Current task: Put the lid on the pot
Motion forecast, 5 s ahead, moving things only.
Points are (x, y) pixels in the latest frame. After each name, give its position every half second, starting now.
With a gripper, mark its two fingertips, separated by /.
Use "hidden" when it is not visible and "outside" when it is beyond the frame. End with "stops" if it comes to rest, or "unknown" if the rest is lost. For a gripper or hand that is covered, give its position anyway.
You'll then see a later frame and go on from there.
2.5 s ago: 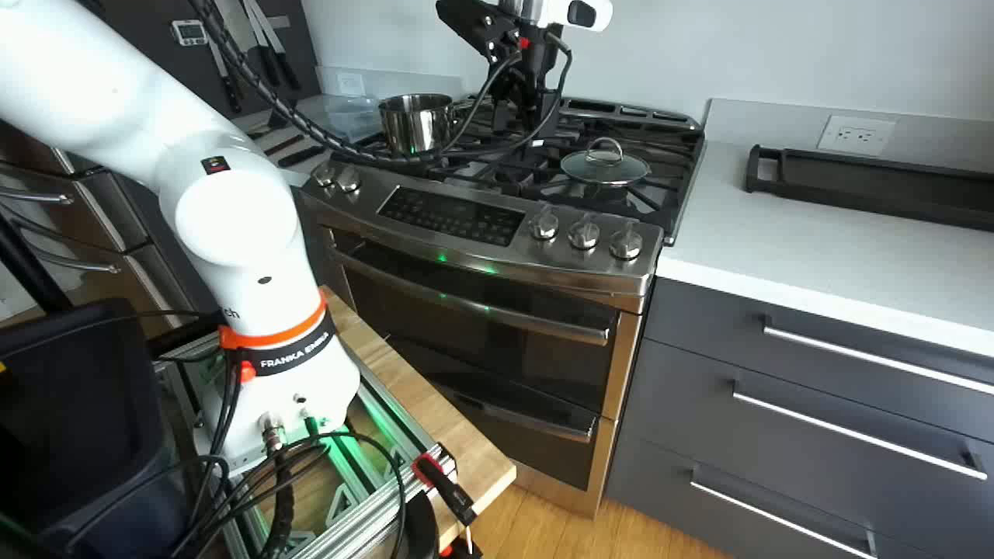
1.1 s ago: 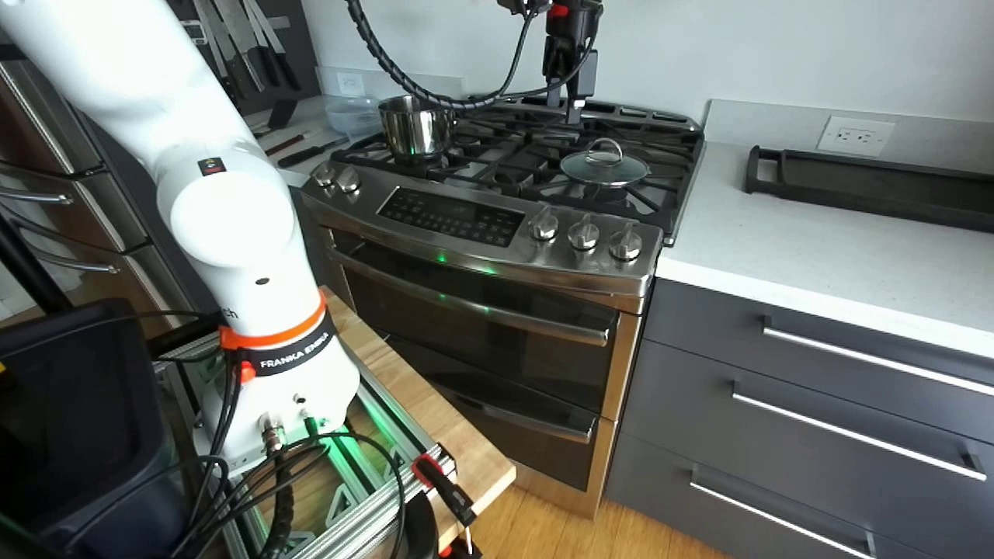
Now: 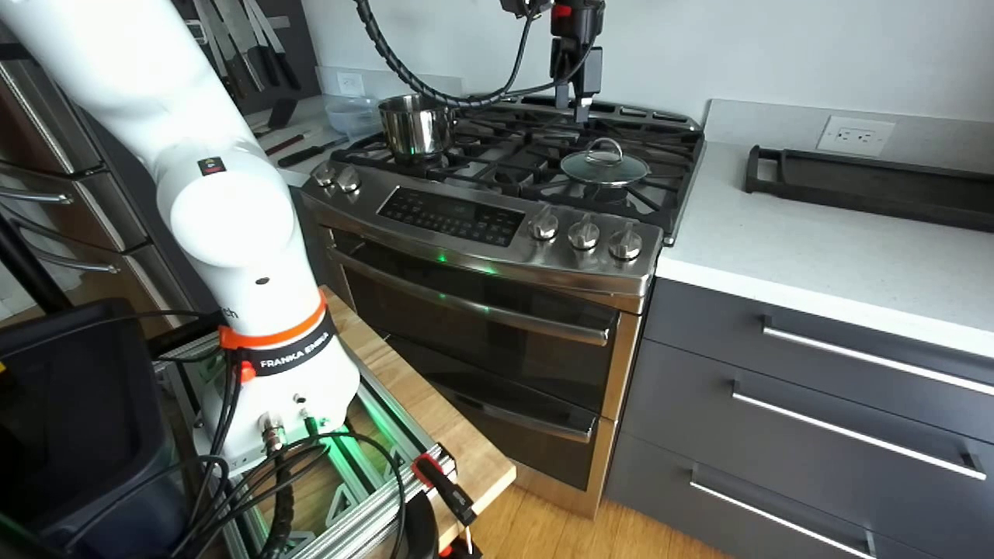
glass pot lid: (604, 165) (604, 165) (604, 165) (604, 165) (606, 164) (606, 161) (588, 132) (569, 102) (547, 79) (514, 75) (503, 75)
gripper: (581, 122)/(562, 110) (594, 131)/(576, 120) (601, 145)/(588, 132) (609, 146)/(596, 133) (610, 152)/(605, 146) (610, 149)/(608, 147) (595, 132)/(592, 131) (578, 91)/(574, 90) (552, 57)/(547, 57) (512, 57)/(507, 57) (508, 60)/(502, 60)

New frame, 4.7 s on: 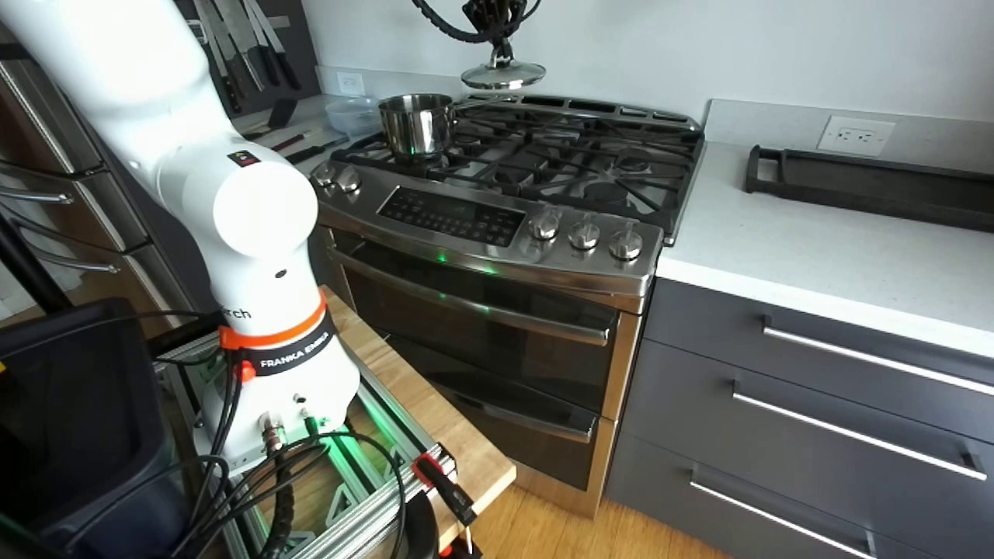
glass pot lid: (503, 73) (503, 76) (491, 76) (459, 75) (435, 80) (425, 85) (420, 88) stops
gripper: (508, 56)/(502, 56) (508, 60)/(502, 60) (498, 61)/(493, 61) (462, 56)/(456, 57) (436, 66)/(430, 67) (425, 72)/(419, 73) (423, 74)/(417, 75) stops

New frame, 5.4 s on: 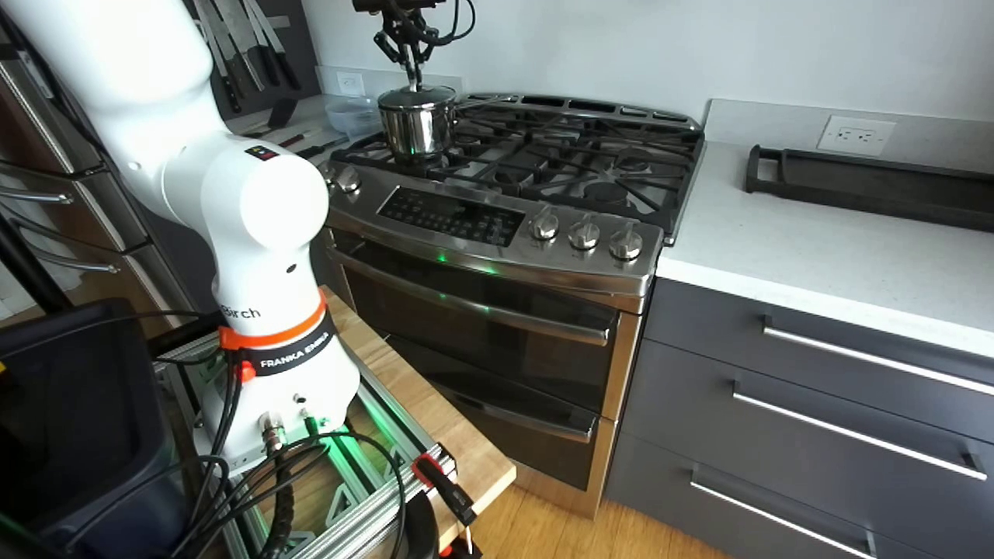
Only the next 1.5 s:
gripper: (420, 81)/(414, 82) (418, 85)/(412, 85) (427, 82)/(407, 83) (438, 36)/(399, 40)

